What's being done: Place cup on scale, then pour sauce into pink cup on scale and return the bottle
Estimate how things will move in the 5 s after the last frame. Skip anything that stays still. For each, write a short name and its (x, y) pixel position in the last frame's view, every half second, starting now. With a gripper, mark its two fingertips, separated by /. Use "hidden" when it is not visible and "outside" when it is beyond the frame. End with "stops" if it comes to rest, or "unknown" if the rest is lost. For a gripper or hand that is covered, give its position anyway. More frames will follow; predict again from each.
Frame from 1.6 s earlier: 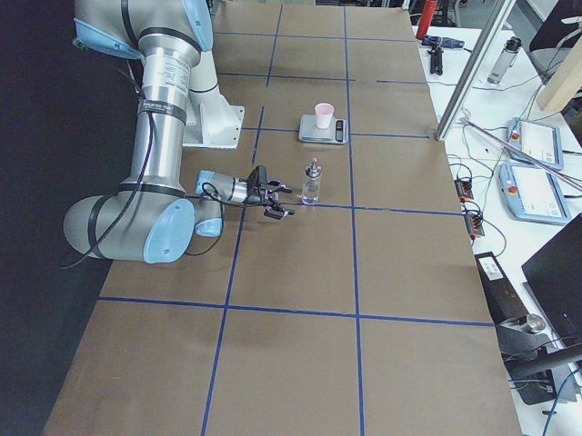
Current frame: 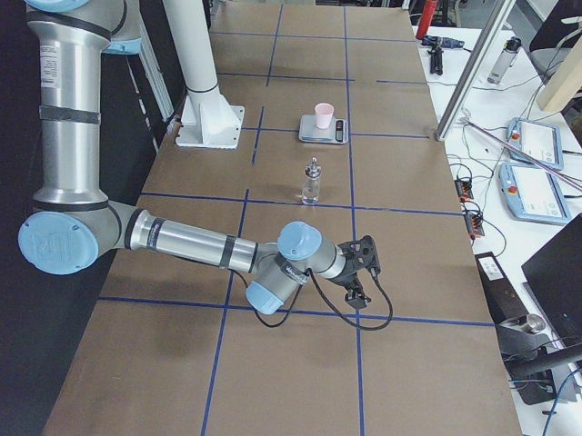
robot's right gripper: (362, 269)/(368, 300) (360, 260)/(362, 292) (306, 278)/(309, 309) (292, 287)/(292, 320) (295, 287)/(296, 320) (297, 295)/(298, 328) (297, 295)/(298, 329) (297, 295)/(298, 328) (299, 292)/(301, 326) stops

